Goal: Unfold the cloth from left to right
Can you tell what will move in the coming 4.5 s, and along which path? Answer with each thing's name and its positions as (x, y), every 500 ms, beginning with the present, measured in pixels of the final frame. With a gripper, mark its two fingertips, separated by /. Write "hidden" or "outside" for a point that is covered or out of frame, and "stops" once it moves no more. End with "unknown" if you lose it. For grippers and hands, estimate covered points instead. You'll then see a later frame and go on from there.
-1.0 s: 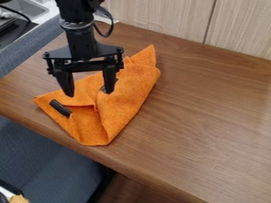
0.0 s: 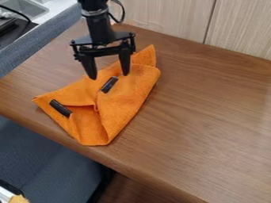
orange cloth: (106, 98) (106, 98) (106, 99) (105, 101) (104, 101) (109, 101) (123, 109) (135, 117) (134, 118) (136, 119)
black robot gripper: (94, 79)/(126, 75) (97, 85)/(125, 82) (105, 92)/(122, 90) (110, 90)/(118, 89) (115, 81)/(123, 79) (147, 84)/(155, 82) (171, 108)/(181, 108) (185, 131)/(199, 133) (177, 133)/(211, 142) (172, 121)/(212, 130)

